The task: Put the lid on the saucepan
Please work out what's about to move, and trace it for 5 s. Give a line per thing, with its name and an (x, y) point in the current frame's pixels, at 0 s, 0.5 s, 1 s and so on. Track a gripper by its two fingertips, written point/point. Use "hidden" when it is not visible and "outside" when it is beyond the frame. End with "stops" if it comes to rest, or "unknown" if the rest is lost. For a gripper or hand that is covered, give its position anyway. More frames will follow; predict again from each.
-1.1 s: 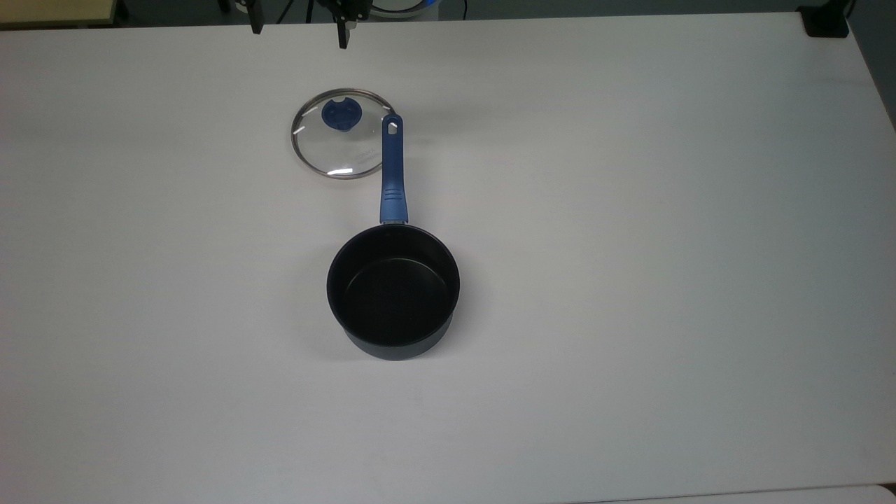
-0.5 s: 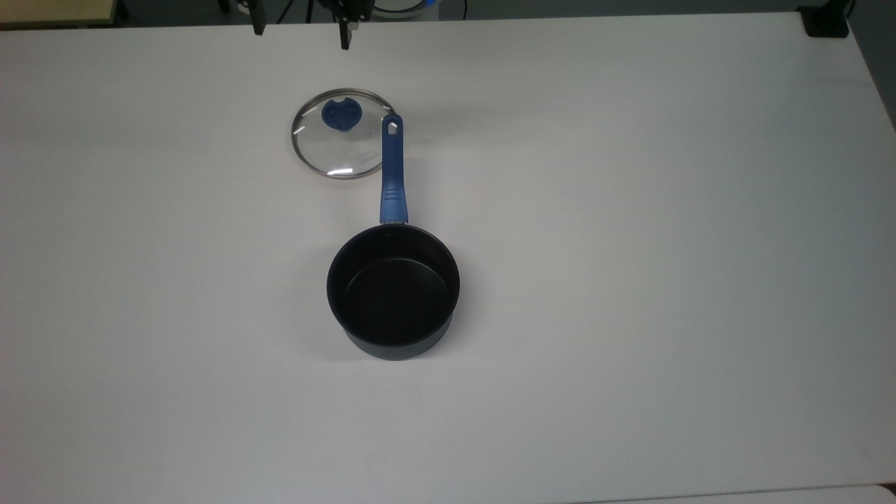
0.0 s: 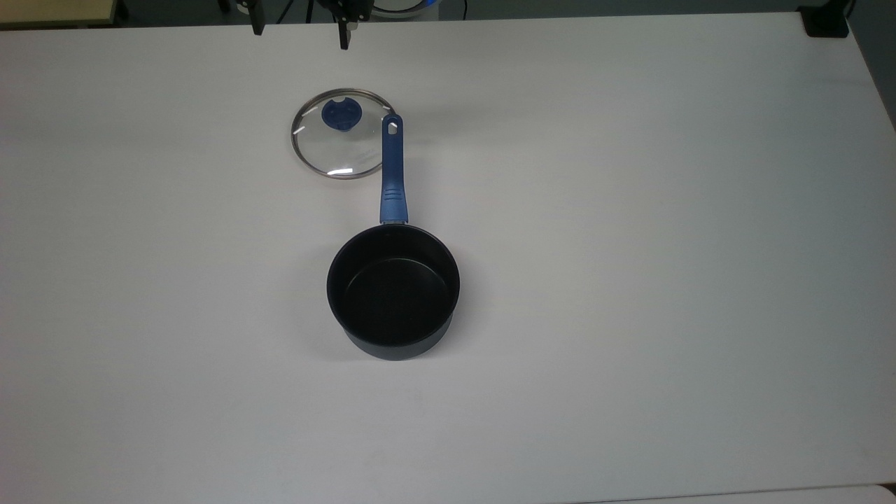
glass lid with blue knob: (344, 132) (344, 132) (344, 132) (344, 132) (349, 130) (324, 128) (257, 127) (313, 192) (370, 237) (383, 266) (379, 280)
robot gripper: (258, 34)/(344, 48) (227, 40)/(309, 33) (270, 92)/(338, 89) (300, 114)/(363, 112) (324, 124)/(373, 124) (299, 120)/(343, 121) (226, 113)/(277, 119) (282, 172)/(334, 187) (343, 215)/(385, 235) (361, 241)/(389, 264) (359, 254)/(380, 277)

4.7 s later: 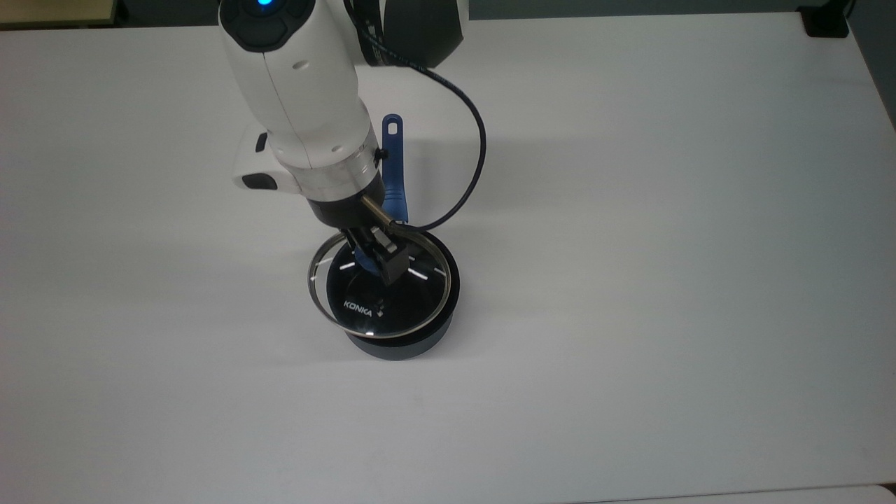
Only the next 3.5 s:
robot gripper: (360, 253)/(381, 276) (359, 255)/(380, 279) (362, 256)/(382, 279) (368, 255)/(391, 283) (362, 237)/(391, 275) (316, 101)/(372, 139) (311, 1)/(382, 29) (292, 19)/(381, 29)

